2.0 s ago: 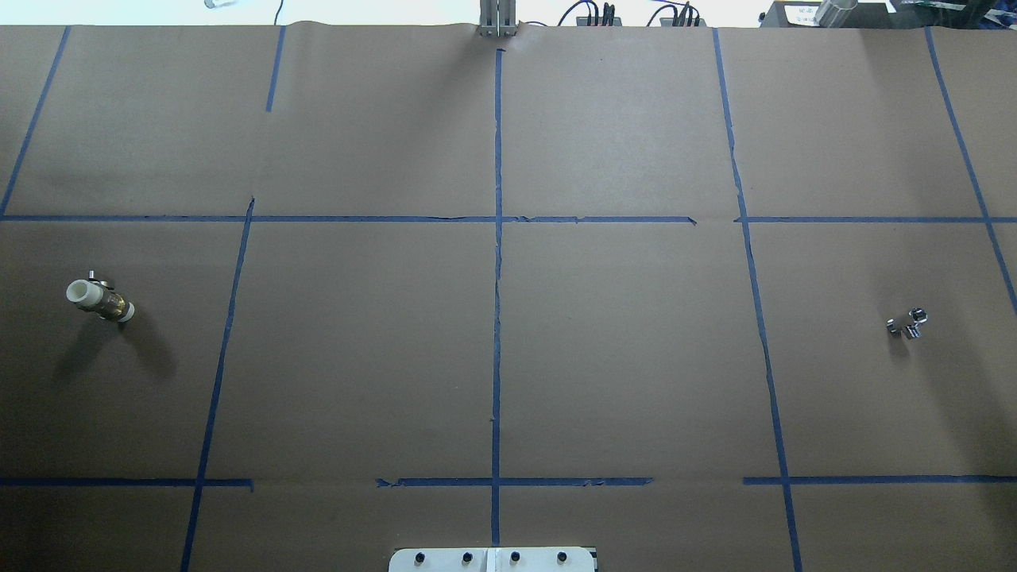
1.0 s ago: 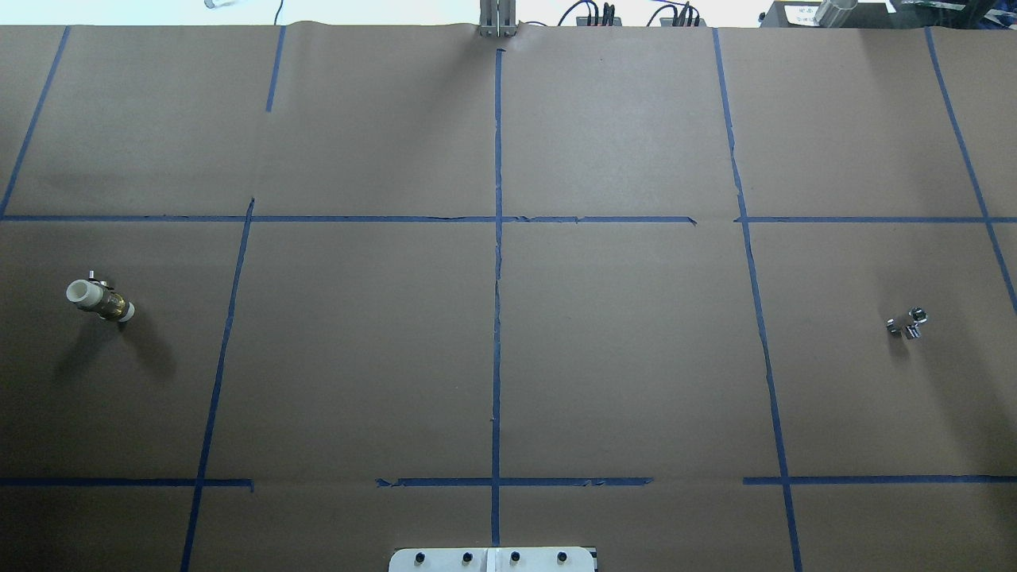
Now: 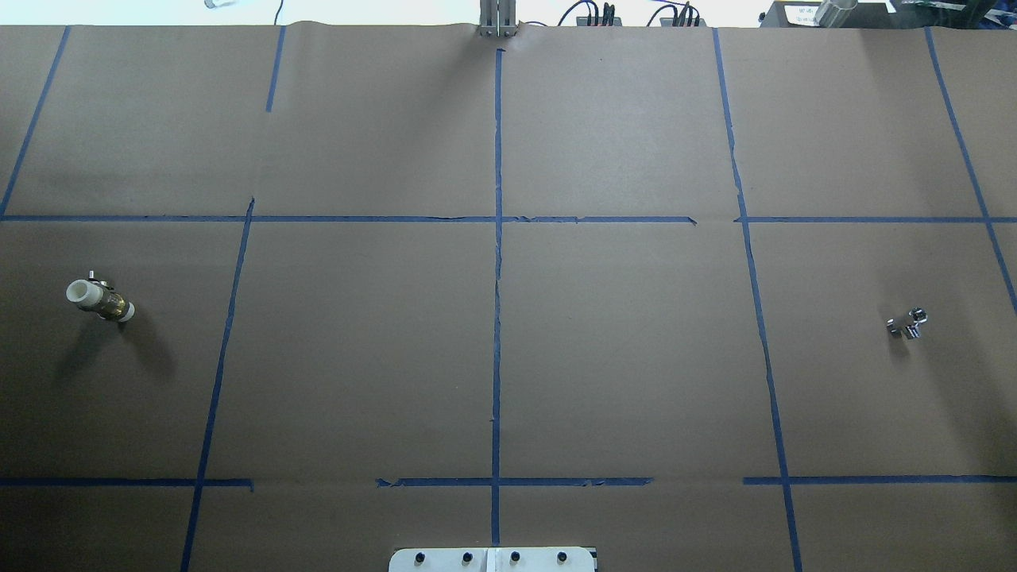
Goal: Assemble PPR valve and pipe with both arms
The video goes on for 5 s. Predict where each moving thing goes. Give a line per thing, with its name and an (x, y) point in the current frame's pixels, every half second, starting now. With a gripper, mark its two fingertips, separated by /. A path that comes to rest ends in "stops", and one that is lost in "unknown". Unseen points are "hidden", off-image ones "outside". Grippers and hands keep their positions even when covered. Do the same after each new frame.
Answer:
white and brass PPR valve: (100, 299) (100, 299) (100, 299) (100, 299) (100, 299) (106, 295) (134, 281) (163, 266) (283, 265) (421, 266) (497, 272)
robot's left gripper: outside outside outside/(45, 256) (41, 280)/(106, 273) (47, 288)/(110, 282) (64, 296)/(113, 292) (86, 292)/(110, 290) (139, 259)/(164, 258) (326, 266)/(351, 266) (463, 261)/(487, 258) (485, 272)/(509, 268)

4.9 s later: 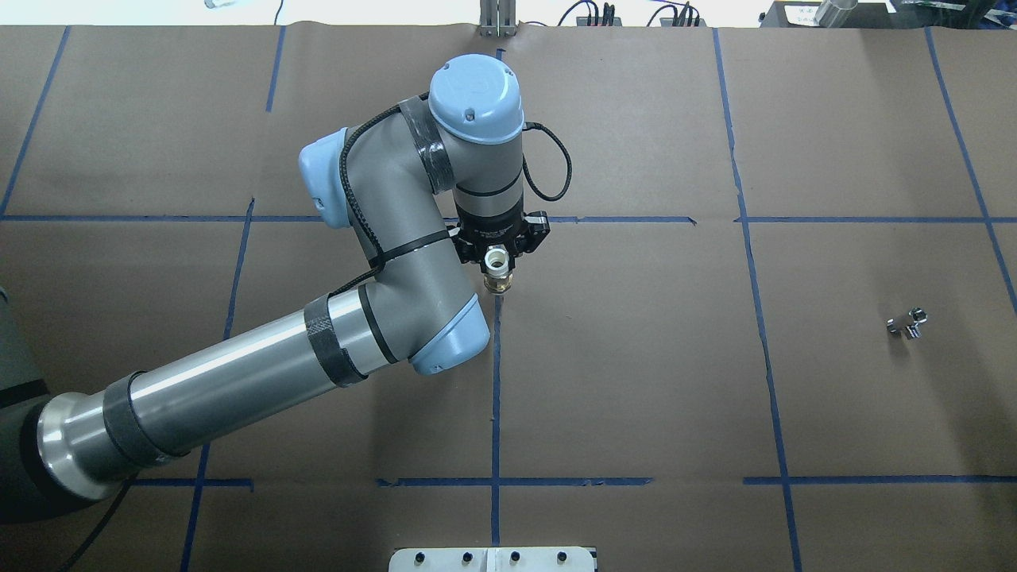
chrome pipe fitting: (907, 324) (907, 324) (907, 324) (907, 324) (907, 324) (907, 324) (907, 324) (907, 324) (907, 324) (904, 323) (844, 312)
robot's left gripper: (485, 270)/(509, 267) (484, 277)/(508, 274) (482, 282)/(505, 279) (478, 283)/(507, 279) (467, 280)/(527, 270) (445, 270)/(511, 257) (422, 269)/(490, 255) stops
robot's right gripper: outside outside outside outside outside (930, 273)/(981, 262) (893, 301)/(948, 290) (890, 319)/(944, 311) (882, 327)/(930, 319) (891, 325)/(907, 323) (857, 312)/(872, 311)

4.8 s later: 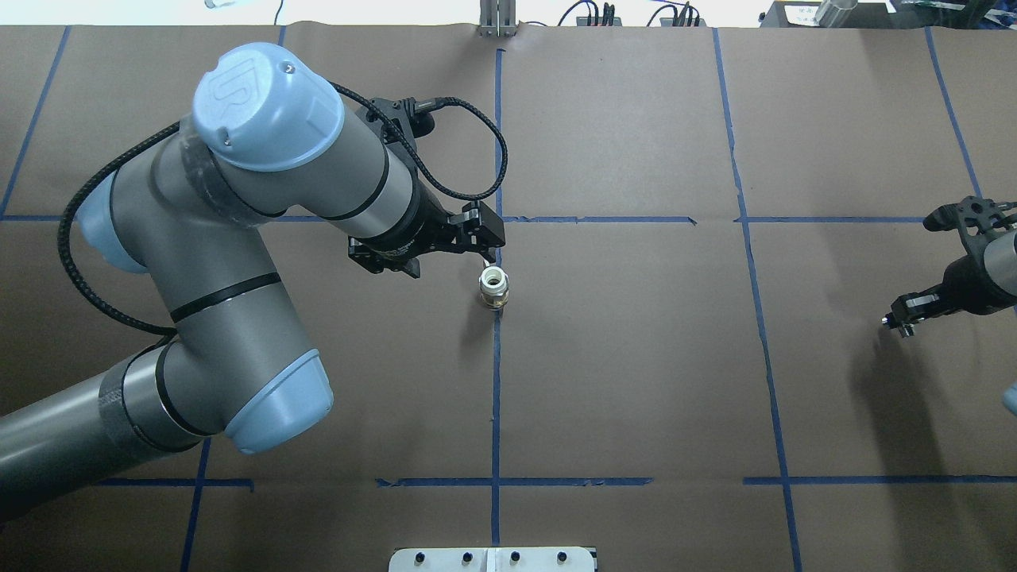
chrome pipe fitting: (901, 321) (776, 302) (634, 282) (527, 264) (491, 256) (485, 260) (490, 266) (493, 271) (491, 276) stops
robot's left gripper: (421, 270)/(489, 255) (395, 278)/(463, 265) (332, 279)/(397, 272) (279, 286)/(342, 284) stops
robot's right gripper: (885, 322)/(900, 319) (778, 297)/(793, 300) (604, 277)/(621, 285) (515, 258)/(534, 267) (480, 251)/(498, 260) (474, 256)/(491, 265) (484, 263)/(500, 272) (486, 268)/(502, 276) (486, 270)/(503, 279) (483, 277)/(500, 285) (483, 279)/(500, 288)

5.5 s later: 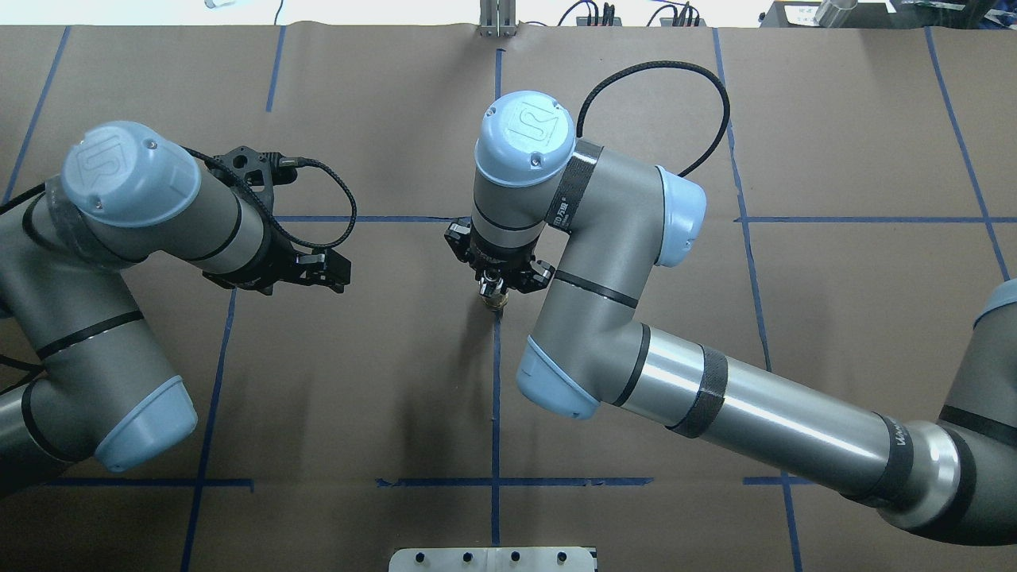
robot's left gripper: (274, 288)/(339, 286) (274, 288)/(339, 286) (274, 285)/(339, 284) (228, 281)/(292, 290) (101, 272)/(163, 292) outside/(27, 285) outside outside outside stops
robot's right gripper: (481, 278)/(504, 289) (472, 270)/(516, 293) (471, 256)/(532, 288) (583, 262)/(647, 291) (695, 270)/(761, 285) (816, 269)/(883, 273) (1009, 287)/outside outside outside stops

